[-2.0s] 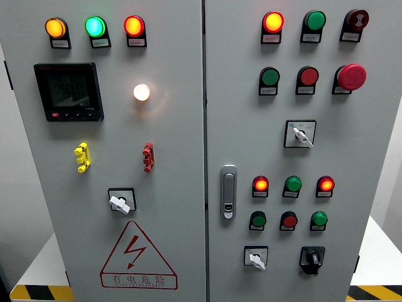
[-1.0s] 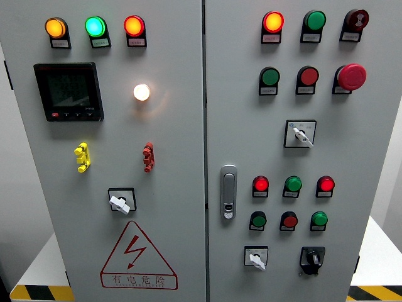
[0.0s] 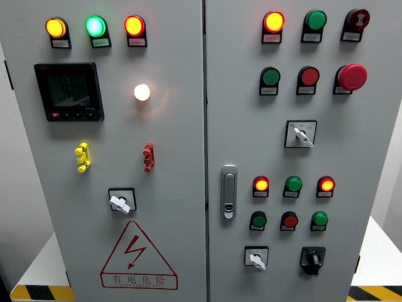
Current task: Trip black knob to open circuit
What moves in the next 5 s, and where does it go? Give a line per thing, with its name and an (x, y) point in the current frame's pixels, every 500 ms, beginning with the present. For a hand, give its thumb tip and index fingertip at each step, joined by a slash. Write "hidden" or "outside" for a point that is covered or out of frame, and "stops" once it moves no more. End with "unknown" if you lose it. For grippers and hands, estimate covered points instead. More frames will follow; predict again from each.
right robot hand: outside outside outside outside (332, 301)/(338, 285) (321, 298)/(328, 279) (317, 293)/(324, 274) (314, 288)/(320, 270) (310, 289)/(318, 271) (306, 290)/(315, 271) (304, 290)/(313, 270)

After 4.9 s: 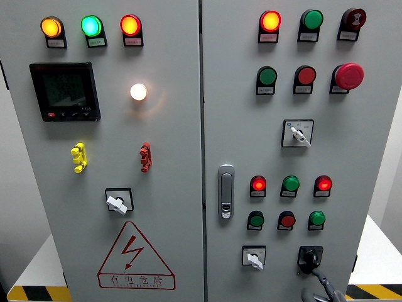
right robot hand: (305, 290)/(314, 271) (302, 289)/(312, 270) (301, 289)/(311, 270) (301, 289)/(310, 269) (301, 288)/(310, 270) (302, 290)/(311, 271) (306, 290)/(314, 271) (312, 290)/(319, 271) (324, 294)/(331, 276) (334, 301)/(340, 286) (333, 301)/(339, 295)

